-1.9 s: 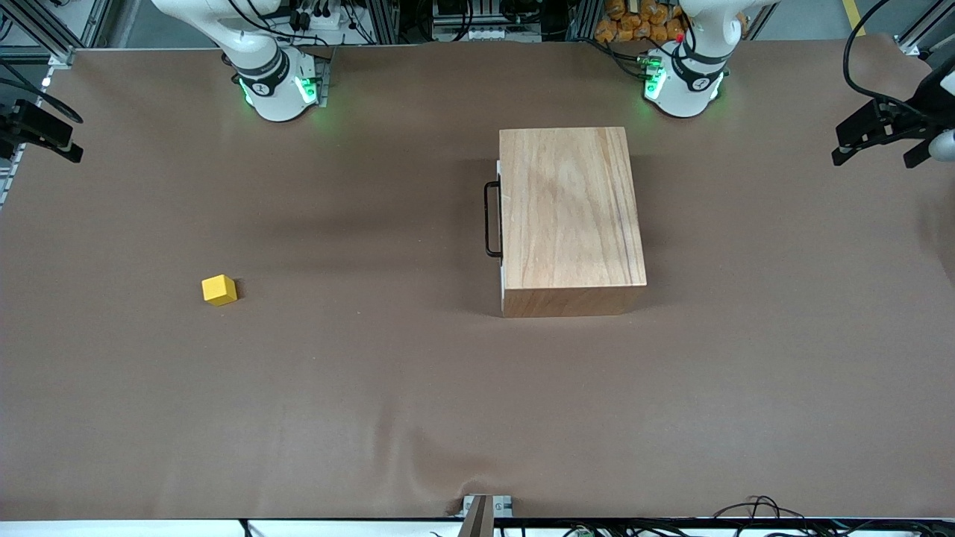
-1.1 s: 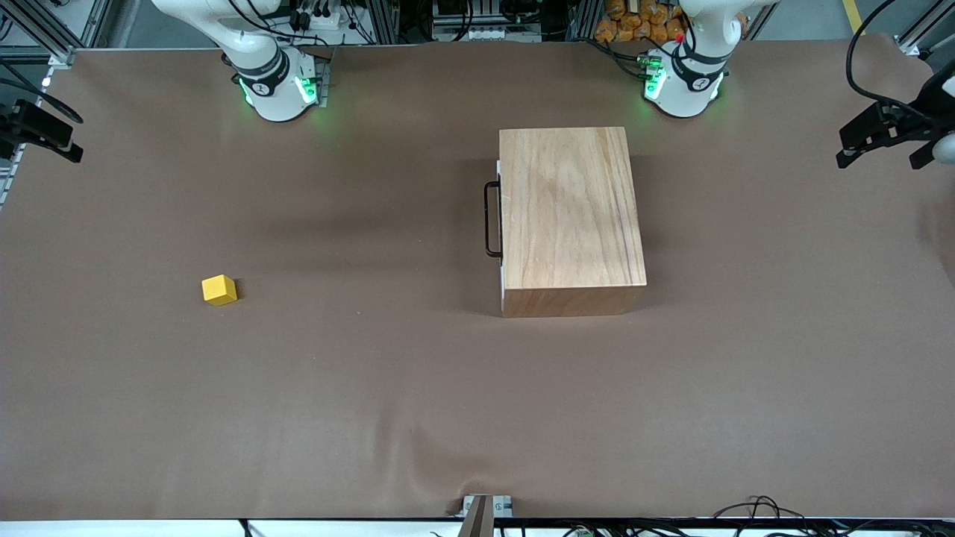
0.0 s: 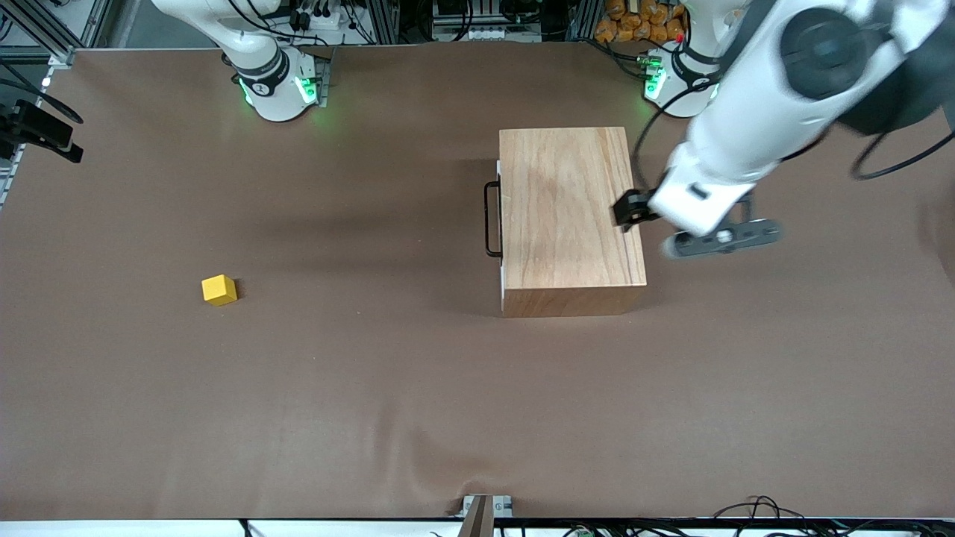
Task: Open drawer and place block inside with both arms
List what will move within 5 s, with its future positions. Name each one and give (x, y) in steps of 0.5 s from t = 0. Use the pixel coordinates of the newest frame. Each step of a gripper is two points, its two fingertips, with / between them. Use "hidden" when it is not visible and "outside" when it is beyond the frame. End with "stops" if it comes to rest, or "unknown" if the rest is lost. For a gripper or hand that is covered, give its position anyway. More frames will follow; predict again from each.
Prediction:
robot's left gripper: (626, 225)/(684, 217) (544, 233)/(600, 224) (464, 221)/(515, 215) (428, 205)/(475, 201) (416, 199)/(459, 193) (435, 212)/(475, 204) (448, 214)/(486, 202) (454, 222)/(491, 209) (450, 225)/(487, 213) (444, 226)/(482, 215) (432, 225)/(471, 215)

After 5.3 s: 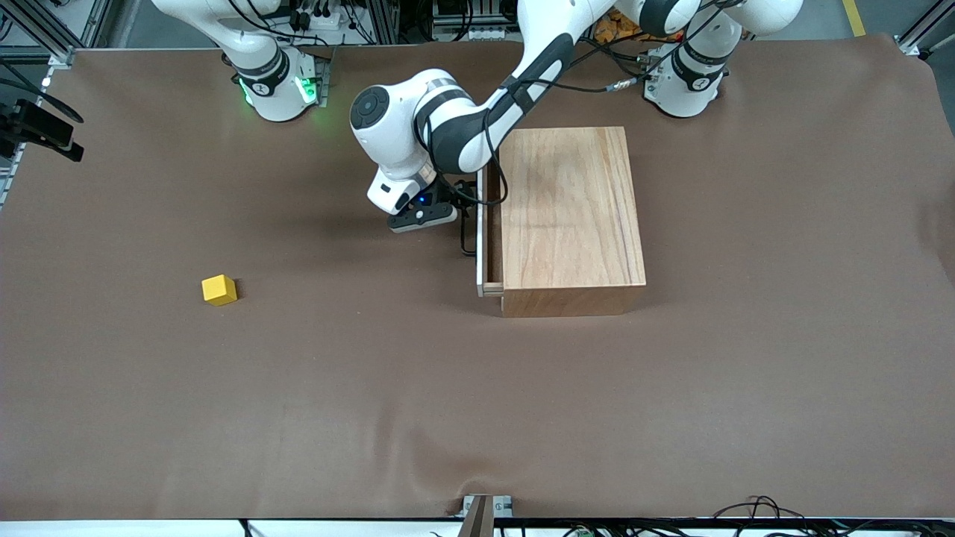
wooden drawer with black handle: (534, 221) (524, 221) (518, 221) (512, 221) (505, 221) stops
robot's left gripper: (425, 221)/(464, 213) (413, 221)/(453, 214) (406, 220)/(446, 214) (401, 222)/(441, 217) (388, 217)/(429, 214) (385, 211)/(426, 208) (402, 190)/(450, 184) (525, 172)/(587, 164) (711, 173)/(783, 163) (826, 189)/(897, 180) (793, 195)/(857, 190)
robot's right gripper: (15, 152)/(80, 155) (15, 152)/(80, 155) (14, 152)/(79, 155) (14, 152)/(78, 155) (14, 152)/(78, 155) (14, 152)/(78, 155) (24, 160)/(86, 164) (88, 226)/(139, 232) (152, 268)/(195, 268) (188, 283)/(227, 278) (194, 289)/(232, 283)

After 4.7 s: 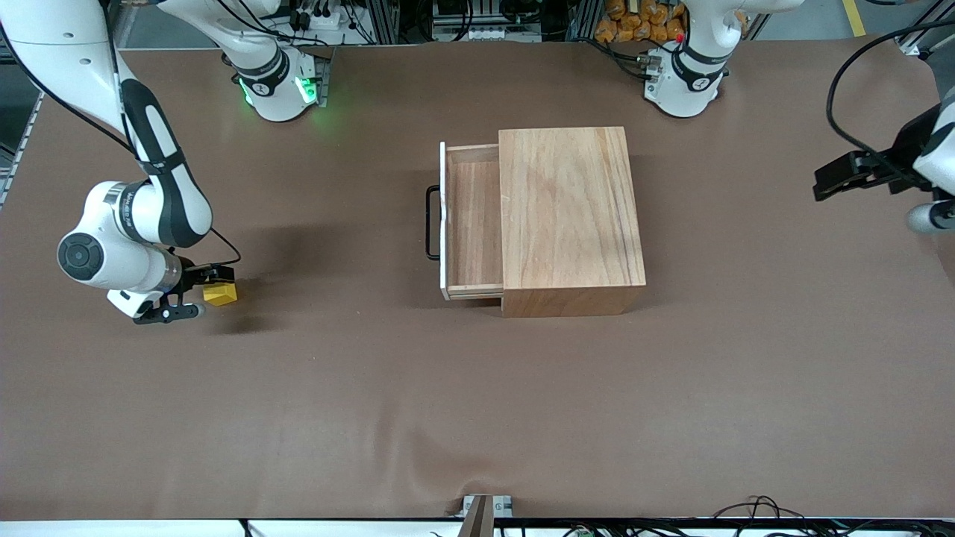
yellow block: (219, 289) (221, 289) (226, 284) (302, 269) (408, 225) (463, 214) stops
robot's left gripper: (820, 194)/(889, 187) (784, 185)/(846, 181) (781, 169)/(844, 166) (774, 171)/(836, 169) (772, 174)/(834, 173) (780, 186)/(843, 184) (787, 190)/(849, 187) (804, 189)/(867, 184) (820, 190)/(883, 185) (819, 197)/(882, 192) (822, 203)/(885, 198)
robot's right gripper: (190, 284)/(228, 279) (203, 290)/(233, 285) (215, 283)/(237, 279) (275, 271)/(300, 267) (399, 213)/(426, 211) (449, 203)/(476, 201) (454, 210)/(480, 210) (447, 212)/(491, 214) (393, 217)/(442, 224) (225, 243)/(273, 256) (112, 225)/(161, 240)

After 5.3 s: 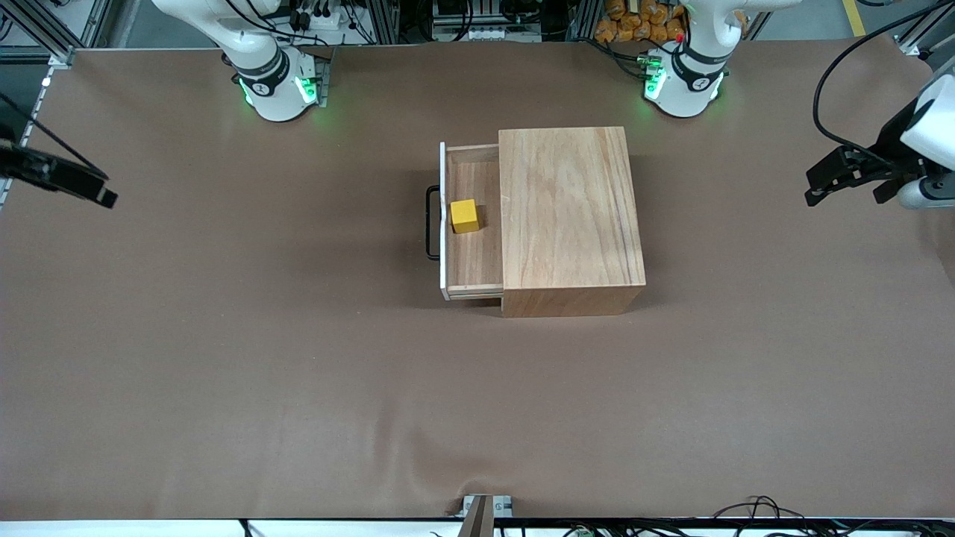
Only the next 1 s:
robot's left gripper: (811, 201)/(874, 198) (797, 191)/(861, 191) (790, 181)/(855, 183)
robot's right gripper: (57, 185)/(112, 200) (61, 165)/(119, 175) (58, 169)/(118, 177)

